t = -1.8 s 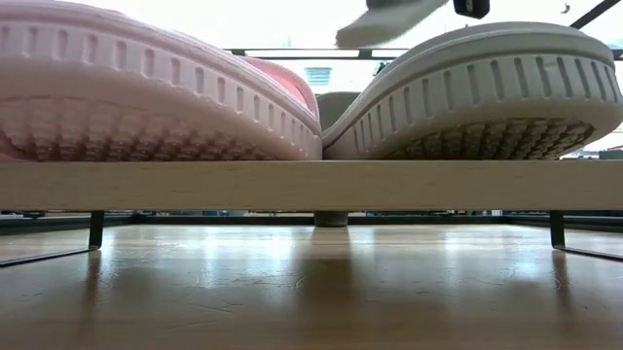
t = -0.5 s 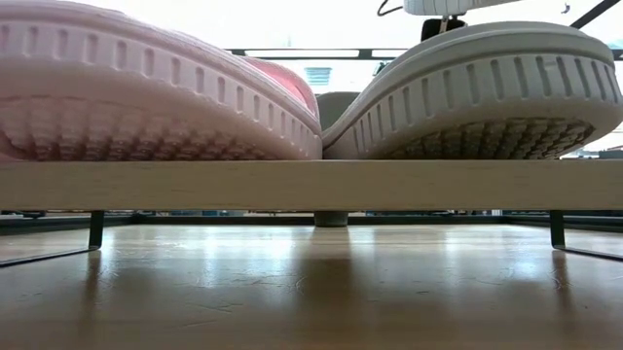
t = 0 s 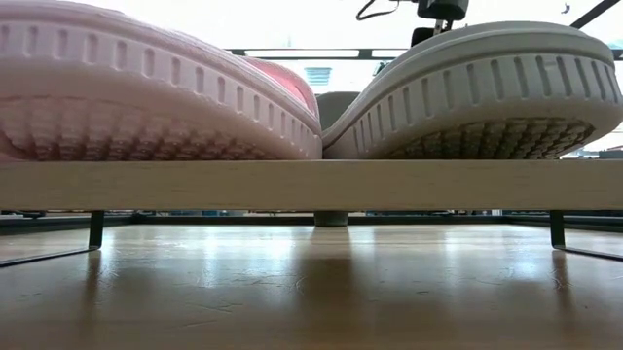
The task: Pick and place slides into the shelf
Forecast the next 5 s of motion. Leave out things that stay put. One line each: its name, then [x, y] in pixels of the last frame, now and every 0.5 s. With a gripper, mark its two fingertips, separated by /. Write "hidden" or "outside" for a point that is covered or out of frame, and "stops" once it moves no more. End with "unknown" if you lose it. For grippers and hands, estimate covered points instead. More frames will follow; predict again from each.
grey slide sandal: hidden [443, 3] [530, 26] [548, 48] [552, 57] [559, 79] [565, 98] [567, 104] [569, 109] stops
robot's right gripper: outside outside/[432, 3] [449, 53]/[448, 57] [463, 85]/[463, 88] [464, 86]/[463, 89] [464, 102]/[463, 106] [466, 126]/[465, 129] [460, 128]/[460, 131] [475, 135]/[475, 138] [470, 132]/[466, 163] [450, 150]/[446, 177]

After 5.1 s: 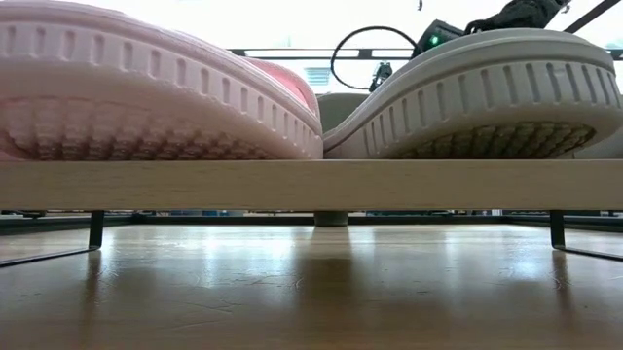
robot's right gripper: [445, 150]/[441, 175] outside outside outside outside outside outside outside [495, 42]/[495, 42] [494, 27]/[493, 27] [487, 34]/[487, 34]

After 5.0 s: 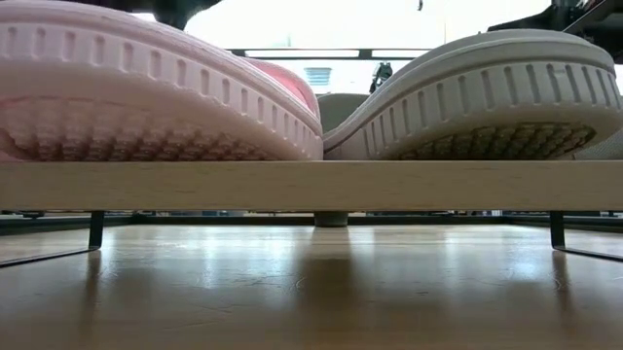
robot's left gripper: outside [187, 54]/[187, 54] [157, 47]/[157, 47] [155, 63]/[155, 63] [157, 75]/[157, 75] [160, 84]/[160, 84] stops
robot's right gripper: [487, 34]/[487, 34] [477, 53]/[477, 53] [476, 48]/[476, 48] [485, 51]/[485, 51] [488, 71]/[488, 71] [483, 78]/[483, 78] [479, 84]/[479, 85] stops

